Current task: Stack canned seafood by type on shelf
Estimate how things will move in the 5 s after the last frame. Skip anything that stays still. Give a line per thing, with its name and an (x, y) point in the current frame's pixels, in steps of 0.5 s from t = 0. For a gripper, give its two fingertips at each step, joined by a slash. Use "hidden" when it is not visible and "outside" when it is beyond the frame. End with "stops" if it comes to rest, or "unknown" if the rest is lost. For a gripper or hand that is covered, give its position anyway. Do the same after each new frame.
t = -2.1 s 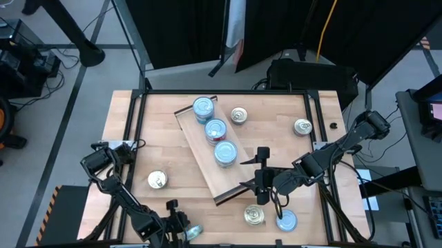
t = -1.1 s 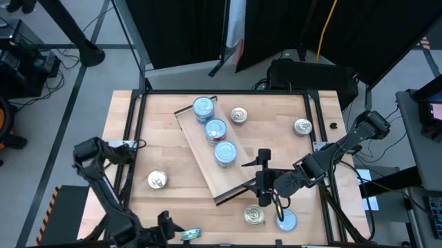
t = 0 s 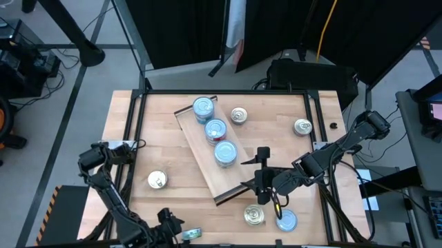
green-label flat tuna can: (191, 234) (190, 234) (191, 230) (203, 188) (219, 155) (225, 149) stops
robot's left gripper: (184, 222)/(189, 242) (186, 225)/(188, 239) (187, 226)/(188, 234) (200, 184)/(202, 190) (220, 143)/(219, 149) (222, 145)/(220, 152) (224, 144)/(221, 152) (225, 137)/(222, 154) (225, 140)/(221, 159) (221, 139)/(219, 160) (207, 159)/(206, 183)
robot's right gripper: (241, 181)/(241, 164) (241, 181)/(241, 164) (241, 180)/(241, 163) (248, 175)/(248, 158) (271, 165)/(271, 147) (274, 164)/(275, 146) stops

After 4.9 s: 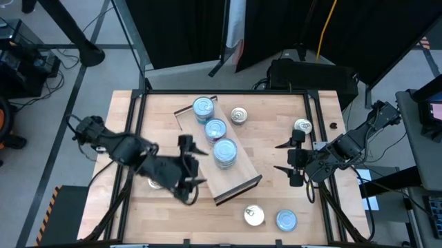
green-label flat tuna can: (287, 220) (287, 220) (287, 220) (287, 220) (287, 220) (287, 220) (287, 220) (282, 209) (276, 198) (271, 181) (270, 173)
robot's left gripper: (209, 154)/(208, 178) (196, 165)/(201, 187) (189, 169)/(196, 188) (184, 177)/(189, 196) stops
robot's right gripper: (274, 166)/(275, 148) (283, 158)/(284, 144) (290, 184)/(290, 178) (291, 206)/(291, 205) (287, 210)/(287, 210) (286, 210)/(286, 210) (285, 210)/(285, 210) (286, 201)/(286, 201) (289, 181)/(289, 181) (287, 182)/(291, 171) (277, 187)/(286, 175)

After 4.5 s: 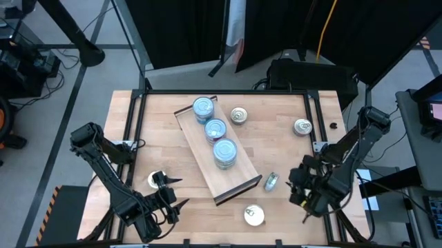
green-label flat tuna can: (271, 181) (270, 173) (269, 165) (269, 159) (271, 158) (269, 156) (271, 155) (272, 153) (257, 154) (235, 155) (228, 150)
robot's right gripper: (287, 182)/(291, 171) (277, 187)/(286, 175) (269, 170)/(281, 161) (267, 160)/(280, 152) (263, 158)/(276, 151) (267, 157)/(274, 153) (271, 157)/(275, 153) (274, 156)/(277, 150) (261, 153)/(262, 146) (235, 159)/(233, 153) (229, 152)/(226, 147)

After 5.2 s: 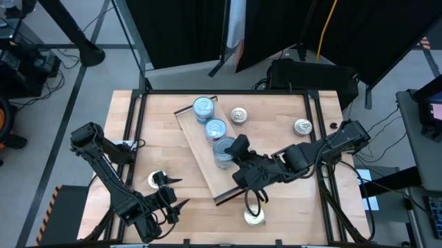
robot's left gripper: (182, 180)/(189, 199) (183, 181)/(189, 200) (183, 181)/(189, 200) (169, 185)/(175, 198) (159, 190)/(159, 190) (158, 189)/(158, 189) (160, 191)/(160, 191) (158, 188)/(158, 188) (160, 198)/(160, 198) (150, 177)/(154, 185) (147, 173)/(152, 192)
robot's right gripper: (229, 155)/(225, 148) (228, 159)/(222, 147) (229, 162)/(224, 147) (260, 177)/(257, 160) (270, 194)/(270, 178) (273, 197)/(273, 180) (273, 197)/(273, 180) (273, 196)/(272, 179) (273, 196)/(272, 180) stops

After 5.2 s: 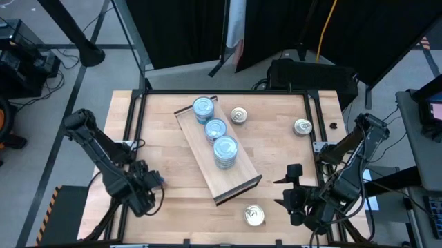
blue and pink pull-tab can: (155, 183) (155, 181) (162, 189) (182, 193) (213, 180) (227, 192) stops
robot's left gripper: (150, 174)/(154, 193) (152, 172)/(154, 190) (159, 183)/(160, 193) (184, 187)/(185, 198) (210, 172)/(213, 182) (223, 182)/(226, 190) (225, 181)/(228, 187) stops
robot's right gripper: (275, 199)/(274, 182) (275, 199)/(274, 183) (273, 197)/(272, 181) (267, 190)/(269, 174) (257, 202)/(256, 190) (247, 202)/(244, 204) (239, 199)/(236, 204) (235, 191)/(231, 195) stops

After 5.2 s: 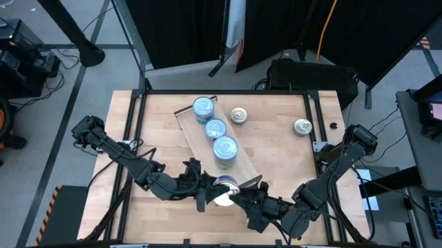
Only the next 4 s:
blue and pink pull-tab can: (225, 191) (227, 197) (226, 199) (229, 202) (231, 184) (237, 176) stops
robot's left gripper: (227, 181)/(230, 189) (231, 190)/(230, 197) (232, 186)/(231, 196) (218, 162)/(217, 177) (202, 170)/(200, 190) (191, 176)/(194, 197) (194, 180)/(196, 201) (195, 180)/(198, 200) (201, 181)/(205, 201)
robot's right gripper: (233, 189)/(230, 194) (233, 189)/(230, 201) (231, 194)/(229, 202) (234, 202)/(233, 210) (237, 179)/(235, 177) (242, 180)/(240, 175) (239, 181)/(236, 174) stops

